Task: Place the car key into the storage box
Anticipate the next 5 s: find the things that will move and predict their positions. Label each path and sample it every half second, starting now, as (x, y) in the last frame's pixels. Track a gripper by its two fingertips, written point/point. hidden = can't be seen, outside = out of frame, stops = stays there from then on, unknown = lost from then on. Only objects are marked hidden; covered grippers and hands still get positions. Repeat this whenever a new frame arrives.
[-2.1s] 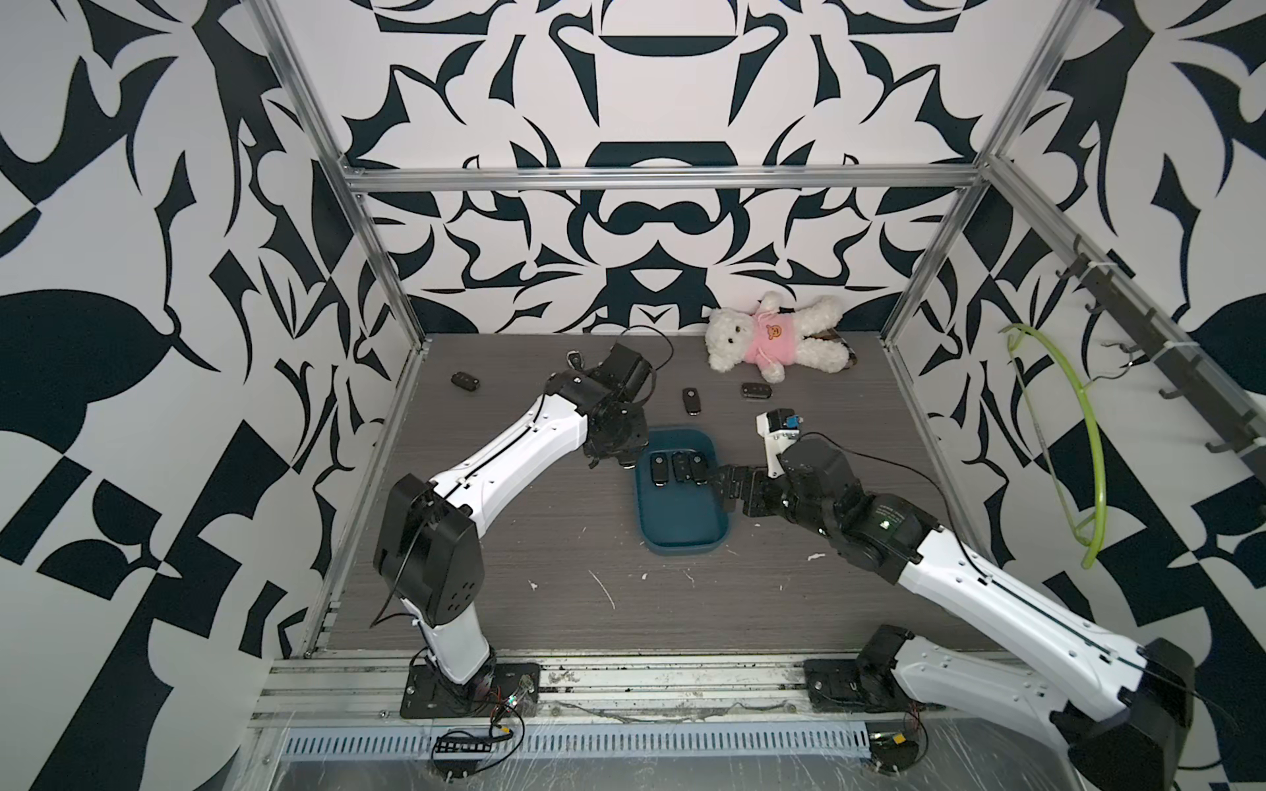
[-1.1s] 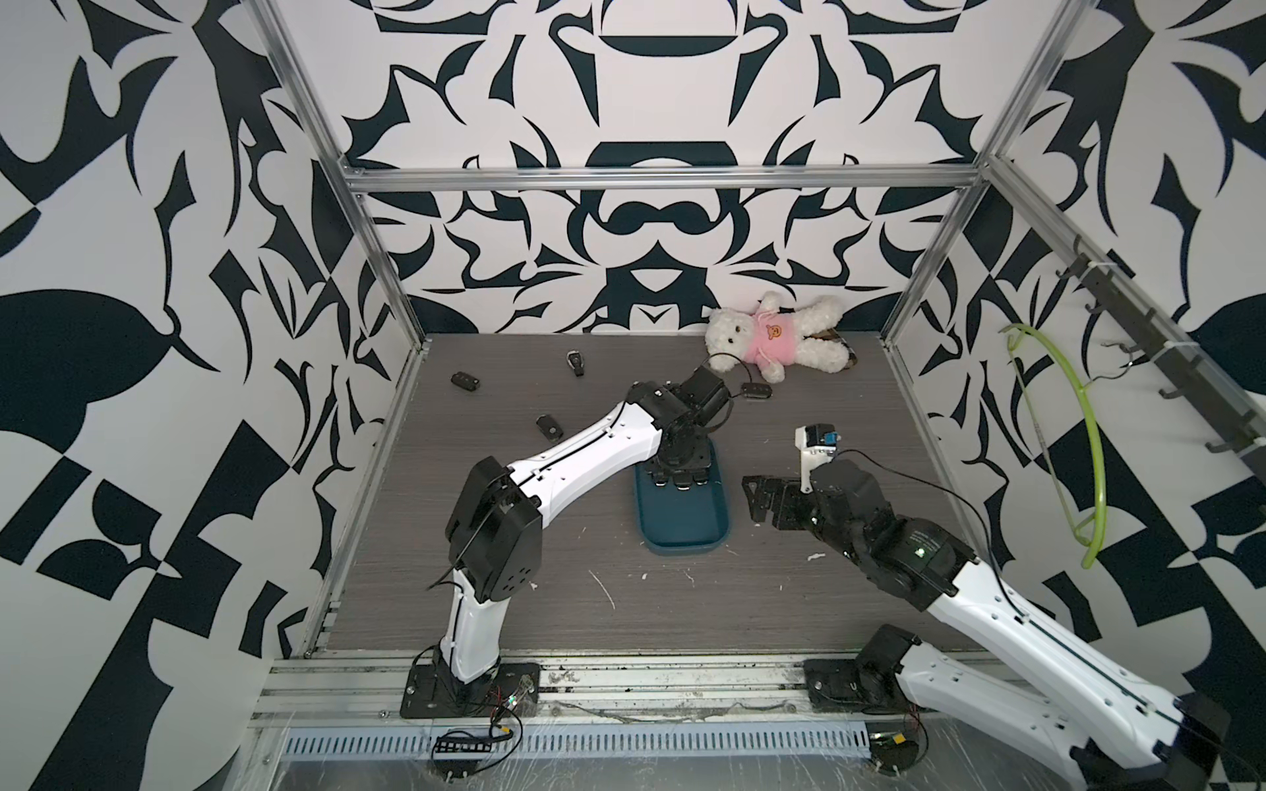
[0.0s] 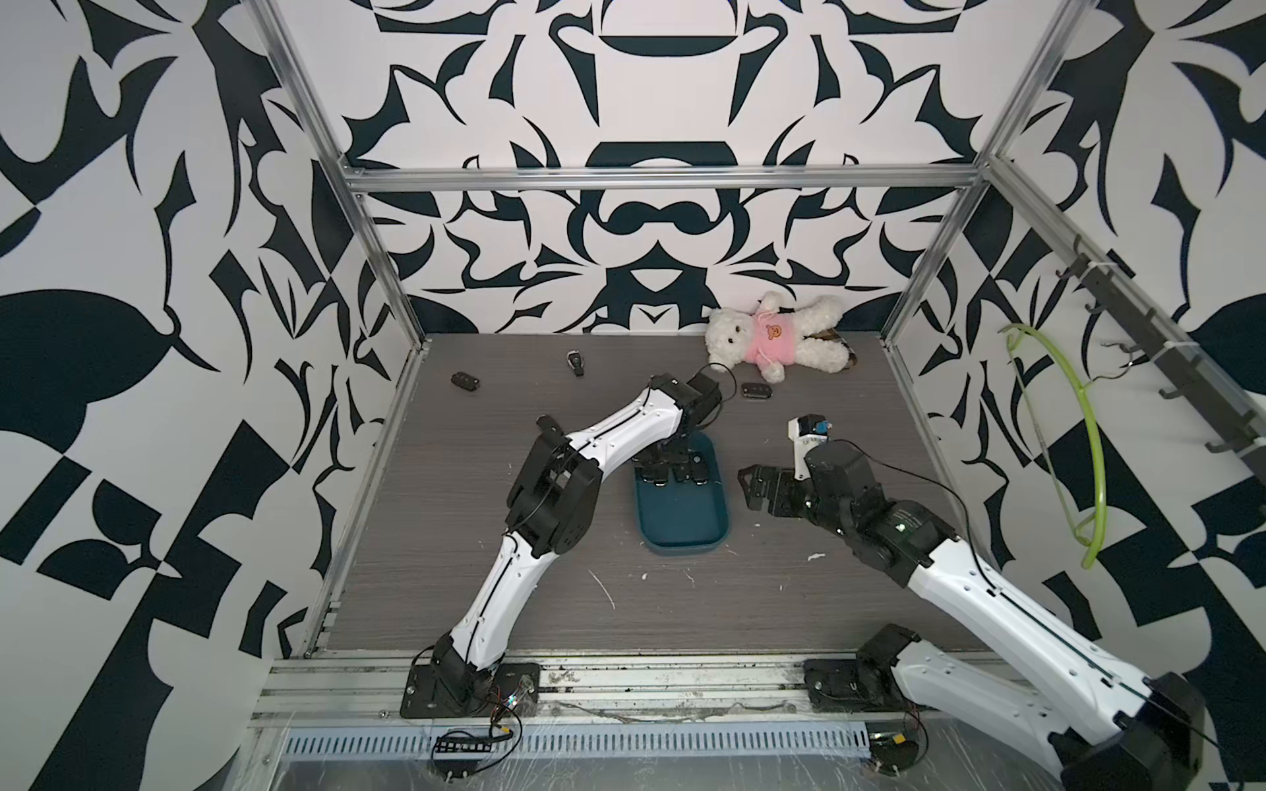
robot's left gripper: (637, 461)/(656, 462) (637, 462)/(656, 463) (646, 460)/(665, 461) (642, 461)/(661, 461) (639, 460)/(664, 461) (641, 457)/(659, 456) (641, 493)/(652, 491) (640, 492)/(651, 491) (639, 488)/(652, 487) (627, 452)/(660, 445) (589, 435)/(636, 418)
robot's right gripper: (737, 472)/(782, 476) (736, 471)/(780, 476) (733, 470)/(777, 475) (730, 470)/(773, 476) (727, 469)/(771, 475) (719, 462)/(761, 468) (716, 463)/(758, 468) (717, 463)/(758, 468) (717, 463)/(758, 468) (704, 440)/(746, 446) (684, 397)/(715, 403)

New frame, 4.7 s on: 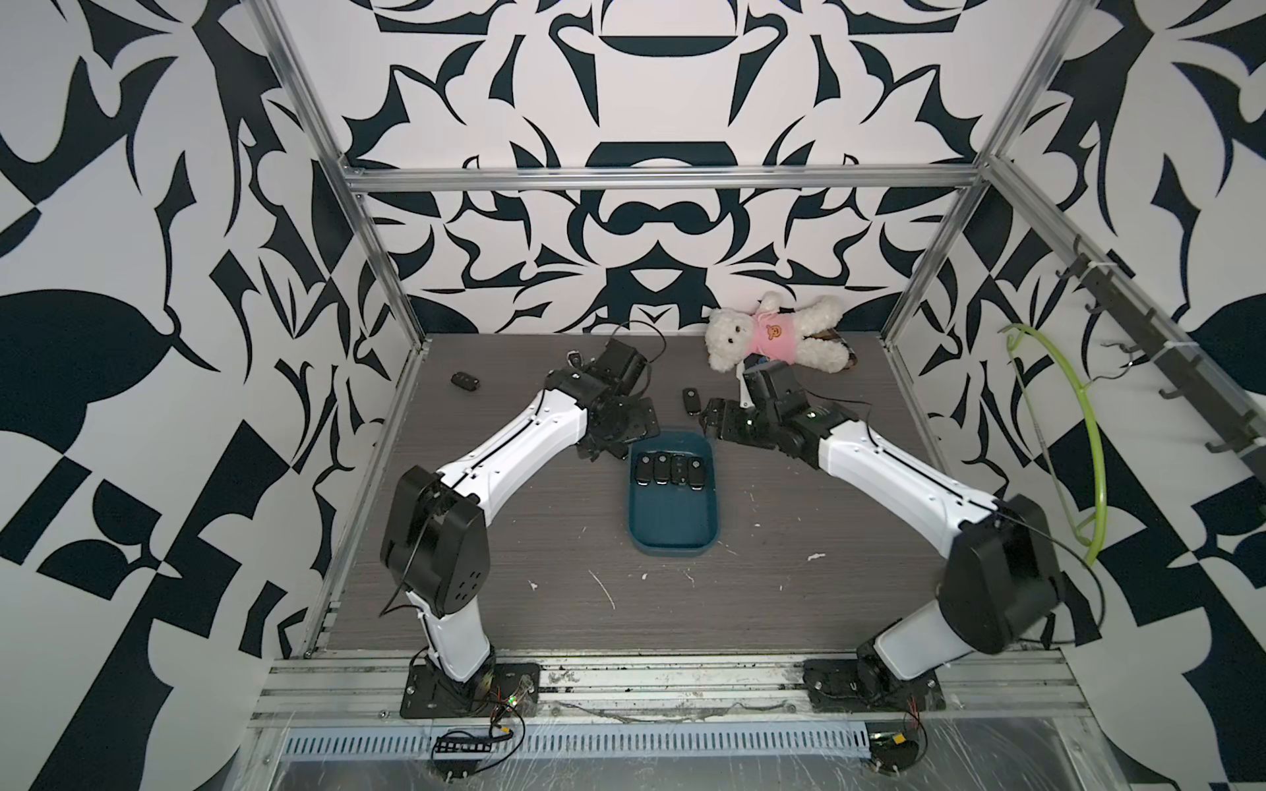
black car key: (692, 399) (692, 399) (693, 400) (696, 399) (703, 401) (694, 458) (693, 497) (697, 512) stops
robot's left gripper: (601, 444)/(650, 430) (584, 440)/(632, 425) (578, 429)/(626, 413) (579, 429)/(626, 412) (582, 435)/(630, 418) stops
robot's right gripper: (699, 415)/(735, 423) (680, 400)/(708, 405) (680, 393)/(701, 395) (686, 394)/(700, 396) (697, 373)/(711, 376) (680, 433)/(696, 435) (682, 480)/(698, 482) (684, 504)/(700, 505) stops

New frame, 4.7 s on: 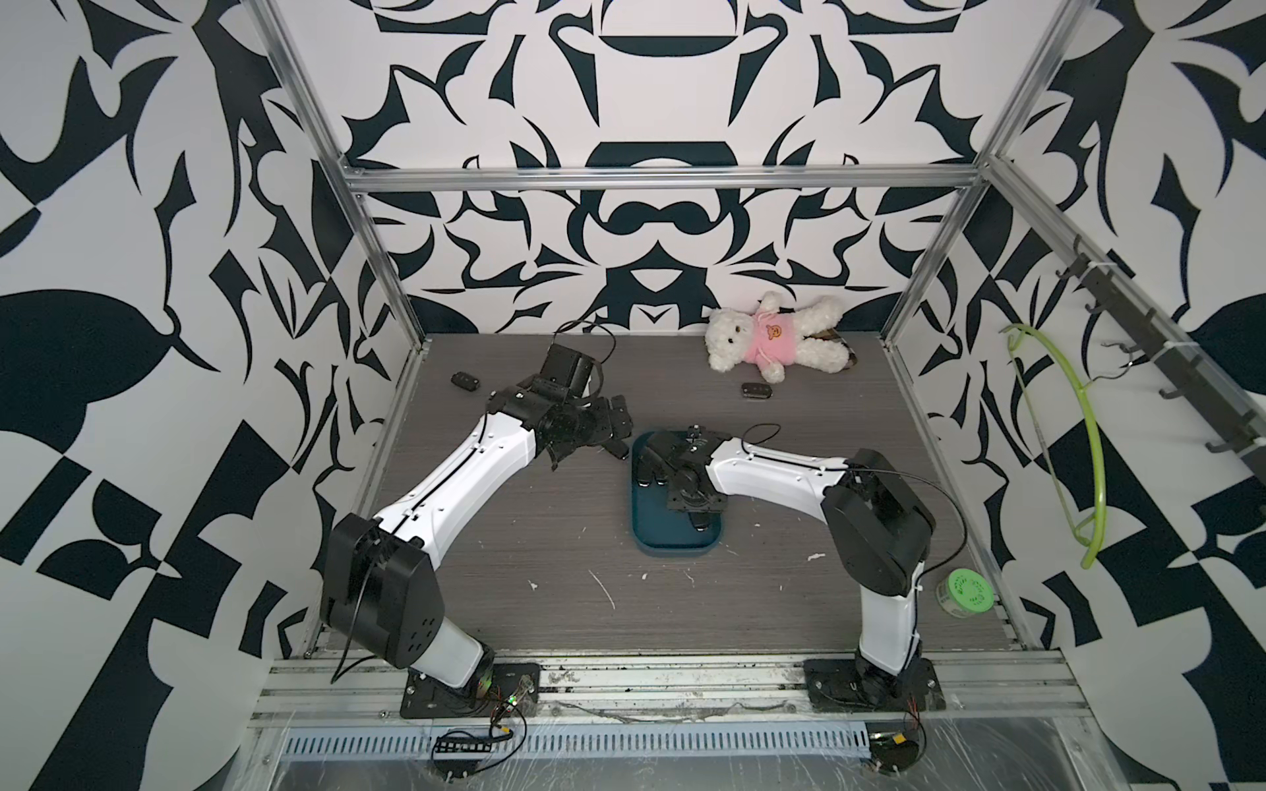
robot's left gripper: (583, 438)/(631, 424) (583, 438)/(631, 424) (583, 438)/(630, 424) (583, 438)/(630, 424) (583, 438)/(630, 424) (577, 431)/(625, 419) (579, 418)/(627, 407) (598, 413)/(643, 399) (599, 411)/(644, 396) (600, 412)/(645, 397) (595, 425)/(640, 410)
robot's right gripper: (683, 498)/(703, 499) (670, 504)/(684, 504) (670, 517)/(673, 517) (681, 514)/(685, 514) (684, 509)/(690, 509) (672, 445)/(703, 447) (703, 387)/(746, 396) (712, 369)/(750, 379) (714, 362)/(752, 371) (722, 385)/(760, 394) (739, 393)/(758, 396)

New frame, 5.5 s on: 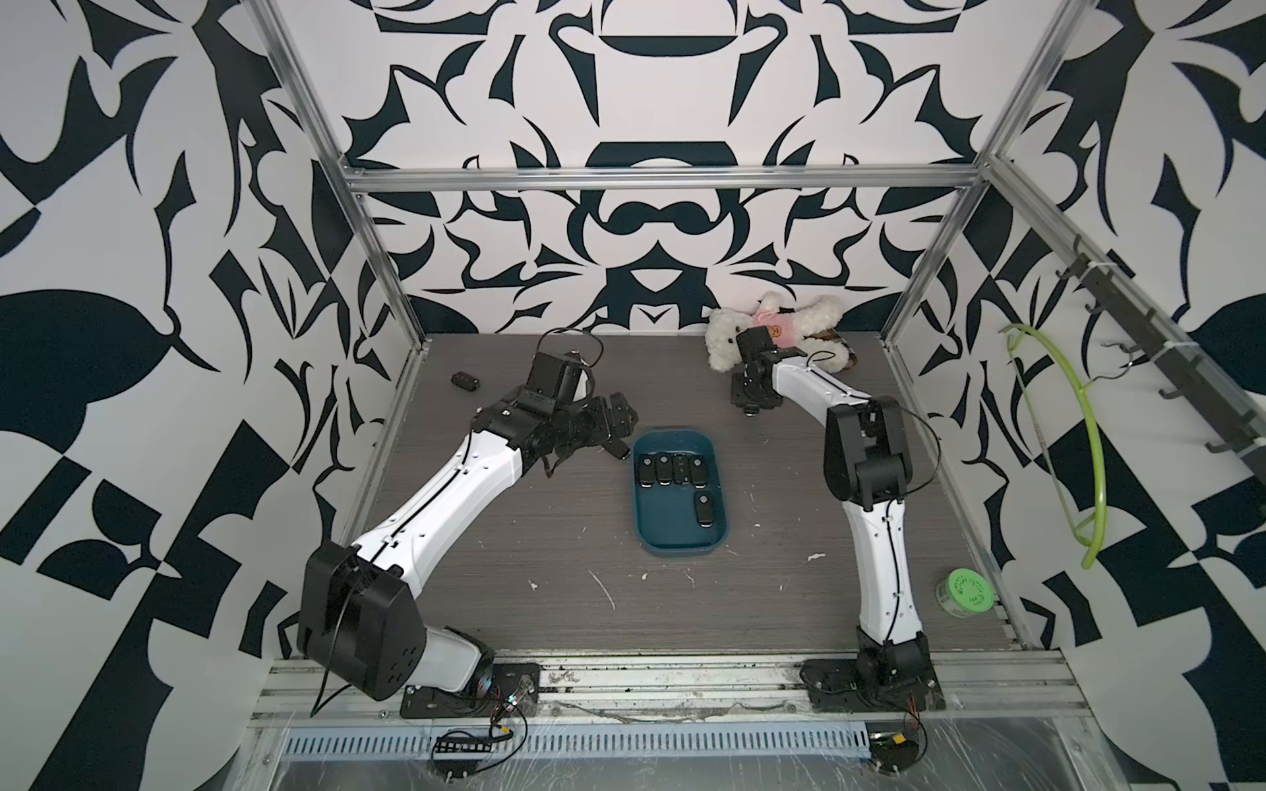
black car key: (750, 403) (736, 417) (706, 445) (692, 484) (688, 506) stops
robot's left gripper: (591, 433)/(636, 418) (593, 435)/(638, 421) (600, 439)/(644, 426) (598, 469)/(641, 456) (596, 476)/(640, 463) (595, 477)/(639, 464) (595, 477)/(638, 464) (593, 477)/(637, 464) (590, 478)/(634, 465) (576, 460)/(623, 445) (587, 444)/(617, 428)
robot's right gripper: (739, 393)/(753, 394) (724, 398)/(739, 400) (699, 435)/(716, 436) (675, 480)/(691, 481) (673, 498)/(689, 499) (673, 503)/(688, 503) (673, 501)/(690, 501) (672, 497)/(694, 497) (672, 500)/(684, 499) (658, 487)/(678, 487) (659, 459)/(709, 459)

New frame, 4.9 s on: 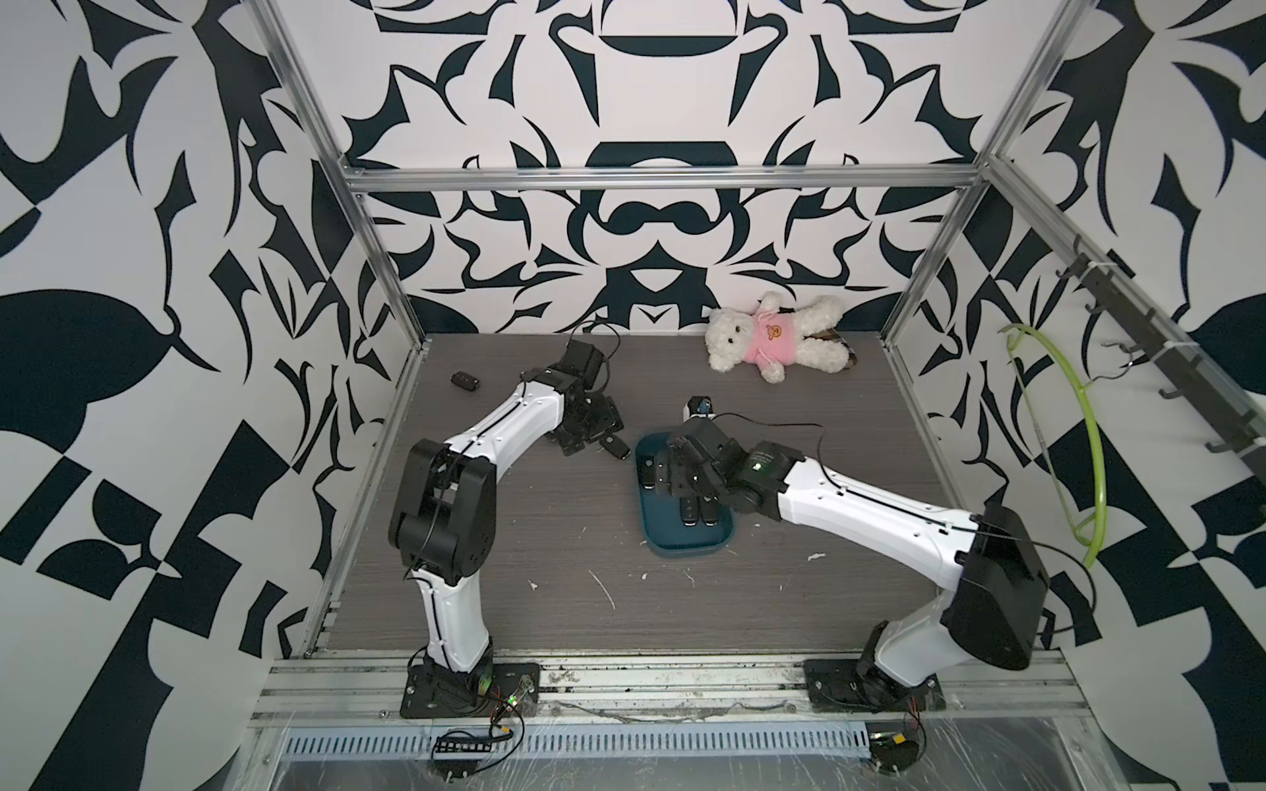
black car key: (615, 445) (615, 445) (615, 445) (615, 450) (617, 454) (659, 486) (672, 506) stops
robot's left gripper: (585, 445)/(618, 429) (594, 448)/(621, 434) (603, 450)/(624, 440) (600, 450)/(614, 444) (601, 448)/(617, 443) (648, 474)/(666, 472) (666, 495)/(683, 494) (661, 500)/(678, 499) stops
robot's right gripper: (655, 464)/(703, 464) (678, 444)/(728, 447) (686, 441)/(736, 445) (683, 444)/(731, 448) (681, 461)/(728, 462) (708, 473)/(753, 473) (726, 487)/(772, 487) stops

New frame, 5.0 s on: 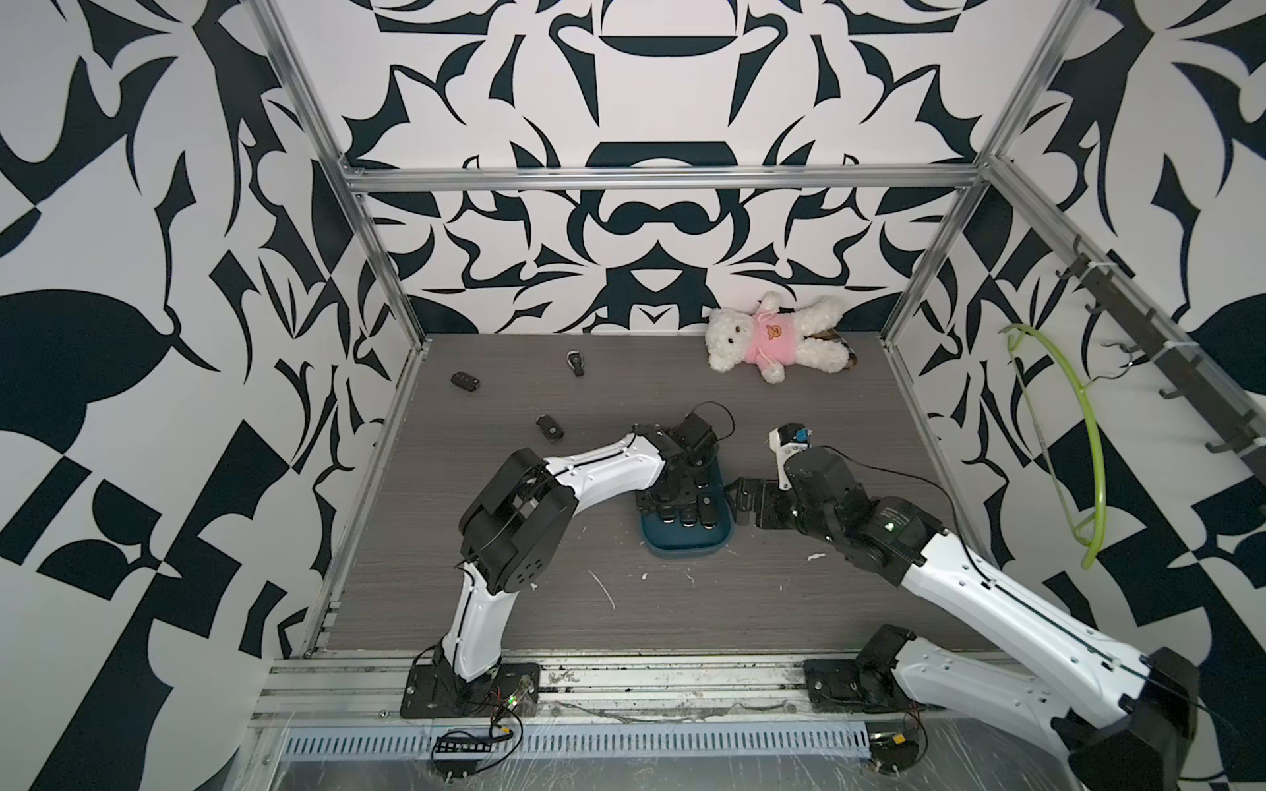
black car key: (550, 427) (550, 427) (550, 427) (550, 427) hidden (550, 427) (550, 427) (550, 427) (549, 430) (565, 440) (611, 453)
robot's left gripper: (658, 504)/(677, 501) (660, 503)/(682, 500) (659, 503)/(683, 499) (629, 460)/(679, 449) (558, 436)/(603, 415) (531, 442)/(558, 427) (539, 436)/(564, 423) (541, 432)/(563, 423) (542, 432)/(556, 427) (555, 434)/(571, 429) (623, 454)/(641, 451)
robot's right gripper: (722, 489)/(768, 491) (722, 490)/(768, 492) (722, 489)/(768, 492) (713, 488)/(757, 488) (679, 465)/(721, 463) (658, 454)/(700, 450) (655, 455)/(697, 451) (656, 455)/(697, 451) (656, 455)/(697, 451) (658, 455)/(700, 451) (688, 469)/(731, 465)

